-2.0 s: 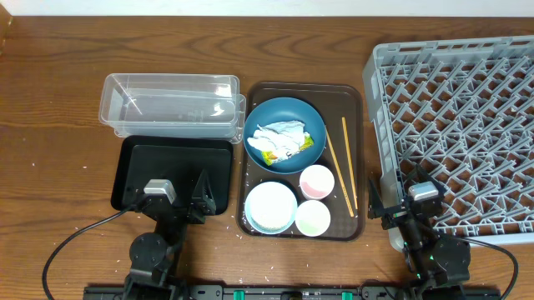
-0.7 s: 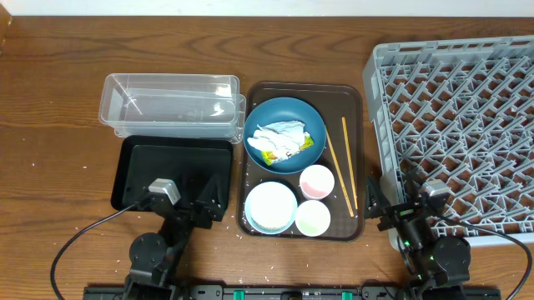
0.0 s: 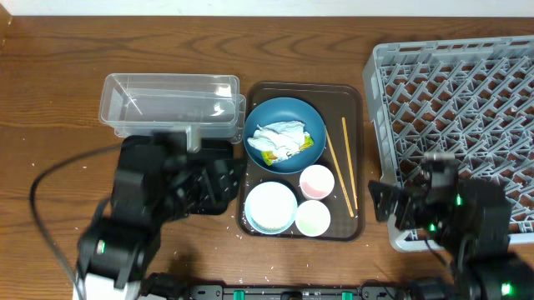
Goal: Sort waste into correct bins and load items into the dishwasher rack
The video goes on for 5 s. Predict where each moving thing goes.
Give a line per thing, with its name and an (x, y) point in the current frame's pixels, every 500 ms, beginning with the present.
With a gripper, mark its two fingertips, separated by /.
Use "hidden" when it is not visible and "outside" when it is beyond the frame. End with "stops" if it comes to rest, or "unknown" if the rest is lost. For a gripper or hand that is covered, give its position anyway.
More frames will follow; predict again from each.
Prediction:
pink cup: (316, 182) (316, 182) (316, 182) (315, 169) (307, 154) (305, 161) (332, 161) (461, 160) (443, 191) stops
pale green cup: (312, 217) (312, 217) (312, 217) (313, 220) (328, 221) (344, 213) stops
left gripper: (219, 143)/(245, 162) (281, 163)/(290, 184) (299, 170)/(309, 182) (297, 159)/(308, 169) (290, 146)/(294, 153) (287, 149)/(285, 156) (285, 151)/(283, 159) (269, 153)/(270, 160) (238, 160)/(239, 167) (249, 173)/(247, 187) (310, 199)/(322, 203)
right gripper: (371, 197)/(372, 182) (367, 188)/(364, 171) (366, 188)/(362, 172) (366, 188)/(363, 172) (337, 174)/(360, 150) (312, 184)/(333, 149) (333, 181)/(354, 152) (448, 175)/(472, 155) (436, 178)/(453, 162) (397, 172)/(395, 157) (391, 172)/(389, 158)

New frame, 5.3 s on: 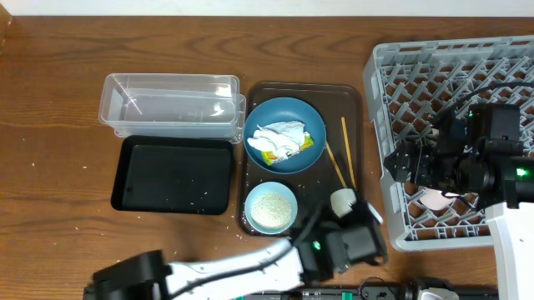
pale green cup: (347, 211) (347, 211) (346, 198) (330, 182) (315, 166) (299, 150) (308, 148) (317, 145) (325, 142) (418, 165) (493, 184)
wooden chopstick: (342, 182) (342, 182) (341, 168) stops
left gripper: (346, 214)/(367, 213) (345, 213)/(364, 211) (350, 205)/(358, 203) (324, 184)/(329, 185) (298, 164)/(300, 167) (271, 143)/(271, 149) (273, 147)/(273, 153) (274, 151)/(274, 156) stops
right gripper: (388, 172)/(385, 158) (388, 172)/(385, 158) (388, 173)/(385, 160) (373, 171)/(376, 152) (359, 169)/(366, 144) (344, 167)/(356, 136) (339, 163)/(353, 136) (334, 159)/(350, 135) (329, 155)/(347, 135) (427, 180)/(426, 154) (508, 202)/(492, 171)

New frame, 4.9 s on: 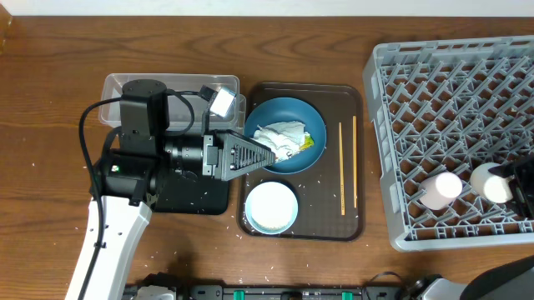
pale green cup: (491, 182) (499, 191) (500, 190) (498, 189) (490, 191) stops
light blue bowl: (270, 208) (270, 208) (270, 208) (270, 208) (270, 208) (270, 208) (270, 208) hidden hidden (221, 165) (214, 165)
white rice: (270, 209) (270, 209) (270, 209) (270, 209) (270, 209) (270, 209) hidden hidden hidden (211, 176) (197, 184)
left gripper: (275, 154)/(275, 160) (276, 152)/(276, 158) (277, 152)/(277, 158) (277, 152)/(277, 157) (291, 164)/(290, 170) (298, 181)/(292, 191) (297, 197)/(287, 204) (293, 198)/(284, 203) (268, 176)/(264, 182) (228, 150)/(229, 156) (210, 149)/(211, 154)
right gripper: (506, 200)/(490, 170) (517, 208)/(503, 175) (519, 207)/(505, 175) (519, 207)/(505, 171) (468, 176)/(457, 146) (410, 162)/(403, 143) (389, 166)/(385, 151) stops

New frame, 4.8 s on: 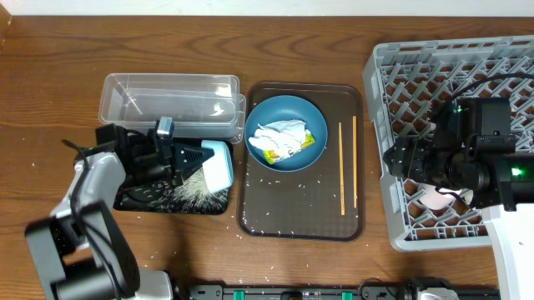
light blue bowl: (217, 166) (210, 164) (207, 164) (218, 170) (244, 178) (276, 189) (276, 196) (276, 200) stops
left gripper: (213, 149)/(214, 155) (205, 148)/(206, 154) (203, 149)/(204, 155) (220, 159)/(220, 165) (257, 175)/(255, 180) (296, 178)/(293, 185) (291, 150)/(298, 163) (286, 134)/(297, 148) (281, 134)/(288, 142) (269, 127)/(275, 133) (215, 106)/(222, 110)

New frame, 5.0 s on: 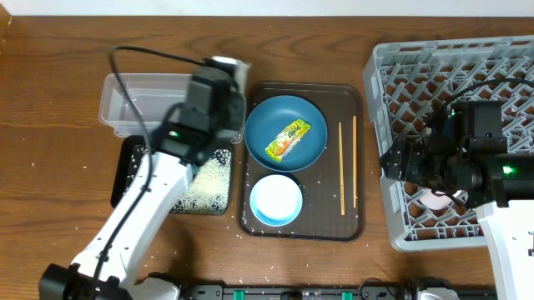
yellow snack wrapper: (288, 139) (288, 139) (291, 140) (295, 141) (284, 135) (252, 119) (220, 103) (212, 105) stops
left gripper: (215, 106)/(222, 110) (205, 100)/(229, 112) (239, 114)/(257, 124) (272, 128)/(284, 137) (279, 131)/(290, 140) (245, 118)/(261, 126) (211, 104)/(233, 113) (222, 134)/(231, 146) (231, 152)/(233, 165) (224, 152)/(230, 164) (180, 158)/(220, 166)
right gripper: (384, 171)/(380, 157) (384, 171)/(380, 157) (384, 171)/(380, 157) (384, 171)/(380, 157) (384, 171)/(380, 158) (384, 171)/(380, 158) (384, 172)/(380, 158) (379, 172)/(375, 158) (374, 172)/(371, 158) stops

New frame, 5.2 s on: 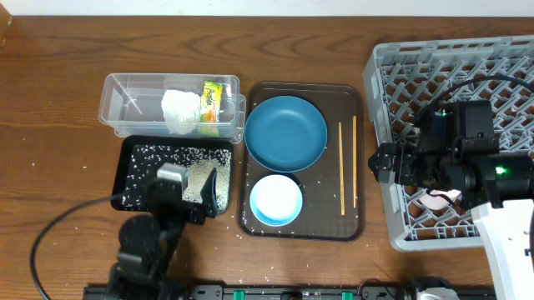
light blue bowl: (276, 200) (276, 200) (276, 200) (276, 200) (276, 200) (290, 192) (366, 142) (467, 91) (481, 103) (459, 110) (458, 111)
right gripper: (373, 172)/(370, 157) (373, 172)/(370, 157) (373, 172)/(370, 157) (349, 165)/(344, 150) (313, 181)/(317, 173) (304, 187)/(315, 185) (375, 144)/(383, 137) (472, 99)/(477, 89) (485, 111)/(494, 100) (457, 117)/(471, 103) (439, 114)/(447, 98)

